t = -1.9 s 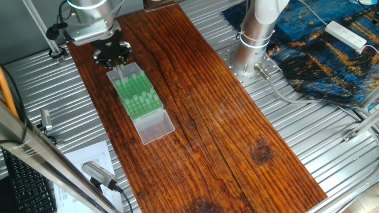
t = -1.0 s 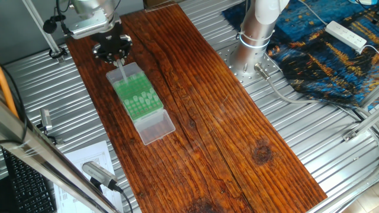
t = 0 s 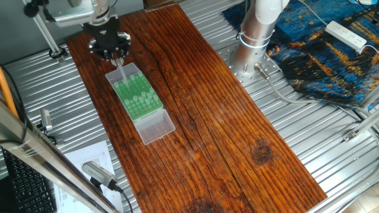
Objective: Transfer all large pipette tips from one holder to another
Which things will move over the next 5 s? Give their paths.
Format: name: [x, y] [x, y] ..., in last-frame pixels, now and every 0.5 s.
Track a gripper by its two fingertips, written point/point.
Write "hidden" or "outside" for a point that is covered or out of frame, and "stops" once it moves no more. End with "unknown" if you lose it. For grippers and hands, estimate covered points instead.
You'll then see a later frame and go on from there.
large translucent pipette tip: [122, 71] [123, 87] [126, 92] [129, 92] [130, 91] [131, 90] [131, 90] [132, 95] [133, 105] stops
gripper: [119, 63]/[117, 63] [119, 80]/[117, 80] [124, 87]/[121, 87] [127, 85]/[124, 85] [130, 82]/[127, 82] [130, 82]/[127, 82] [129, 83]/[126, 83] [130, 85]/[127, 85] [133, 84]/[125, 84] [129, 74]/[123, 75] [132, 70]/[126, 70]

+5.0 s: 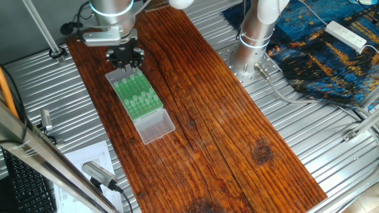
gripper: [132, 70]/[126, 70] [134, 67]/[128, 66] [135, 65]/[130, 64] [140, 63]/[136, 61] [140, 68]/[137, 65] [143, 71]/[137, 67] [143, 74]/[136, 69] [142, 74]/[139, 72] stops

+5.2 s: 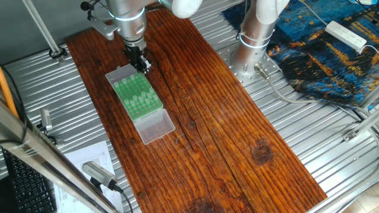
large translucent pipette tip: [140, 75] [139, 73] [138, 71] [139, 68] [139, 65] [139, 63] [139, 61] [137, 62] [139, 85] [140, 91] [137, 91]
gripper: [142, 75]/[140, 73] [141, 72]/[139, 70] [138, 69]/[136, 68] [138, 63]/[136, 62] [138, 59]/[136, 58] [137, 54]/[135, 52] [137, 51]/[135, 50] [135, 50]/[132, 49] [137, 69]/[134, 68] [140, 81]/[137, 80] [137, 82]/[134, 81]

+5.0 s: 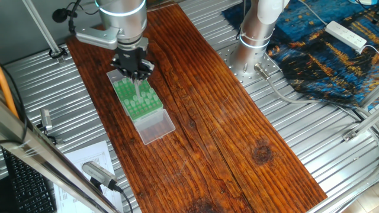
large translucent pipette tip: [137, 91] [137, 92] [138, 94] [138, 99] [139, 104] stops
gripper: [137, 82]/[134, 81] [135, 83]/[133, 83] [138, 84]/[135, 84] [137, 85]/[134, 85] [139, 87]/[136, 86] [140, 87]/[136, 86] [140, 85]/[134, 85] [135, 73]/[130, 73] stops

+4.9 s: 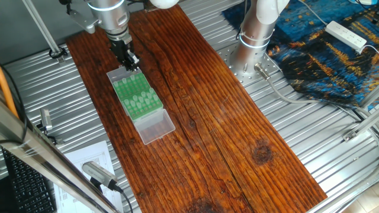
large translucent pipette tip: [133, 79] [133, 79] [133, 79] [133, 79] [133, 79] [133, 78] [133, 78] [133, 77] [132, 74] [130, 70] [128, 73]
gripper: [133, 73]/[129, 70] [135, 75]/[132, 72] [135, 77]/[131, 74] [135, 78]/[131, 76] [133, 79]/[130, 77] [133, 80]/[130, 77] [132, 79]/[131, 78] [132, 75]/[130, 74] [130, 70]/[129, 69] [126, 63]/[124, 62] [124, 57]/[122, 56]

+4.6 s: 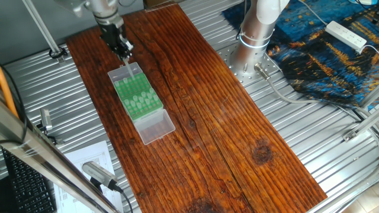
large translucent pipette tip: [129, 69] [128, 74] [127, 79] [126, 83] [126, 95] [126, 99] [126, 98] [126, 98] [129, 98] [129, 99] [131, 110]
gripper: [125, 61]/[123, 60] [125, 56]/[123, 55] [124, 56]/[121, 55] [122, 77]/[119, 76] [126, 90]/[124, 90] [122, 91]/[119, 91] [122, 91]/[119, 90] [125, 90]/[122, 90] [127, 90]/[124, 90] stops

